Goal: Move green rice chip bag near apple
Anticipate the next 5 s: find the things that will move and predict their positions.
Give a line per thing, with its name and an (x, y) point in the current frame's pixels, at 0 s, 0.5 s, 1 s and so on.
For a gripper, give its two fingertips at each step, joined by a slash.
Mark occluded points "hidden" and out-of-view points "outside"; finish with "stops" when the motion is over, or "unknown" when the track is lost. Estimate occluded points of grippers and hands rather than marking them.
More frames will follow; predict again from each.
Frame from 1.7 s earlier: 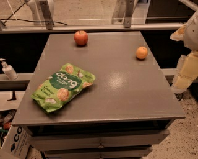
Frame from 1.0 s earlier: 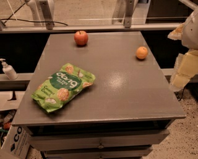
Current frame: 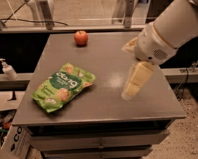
green rice chip bag: (63, 87) (63, 87) (63, 87) (63, 87) (63, 87) (63, 87) (63, 87) (61, 88) (59, 88) (63, 85) (77, 74)
robot gripper with yellow fingers: (126, 98)/(123, 49) (117, 99)/(114, 50) (108, 100)/(106, 50) (97, 101)/(98, 53) (87, 103)/(89, 56) (72, 107)/(77, 62) (60, 112)/(67, 69) (55, 111)/(63, 74) (52, 108)/(62, 75) (54, 99)/(65, 73) (69, 78)/(76, 61)

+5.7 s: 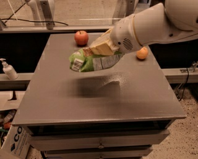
green rice chip bag: (96, 58) (101, 49) (100, 45) (100, 43) (102, 41) (103, 40) (101, 40) (99, 41) (98, 43) (98, 45) (99, 46)
robot gripper with yellow fingers: (89, 51)/(91, 47) (94, 41)/(96, 37) (93, 37)/(95, 32) (94, 34)/(96, 30) (96, 33)/(97, 30) (95, 32)/(97, 29) (94, 33)/(96, 30) (92, 34)/(94, 31) (92, 37)/(94, 33) (92, 43)/(97, 33) (91, 53)/(103, 28)

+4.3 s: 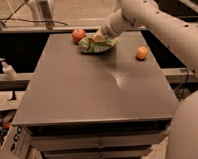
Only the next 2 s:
robot gripper with yellow fingers: (92, 39)/(95, 35) (91, 49)/(101, 30) (96, 55)/(109, 29) (103, 57)/(119, 31) (110, 60)/(128, 32)

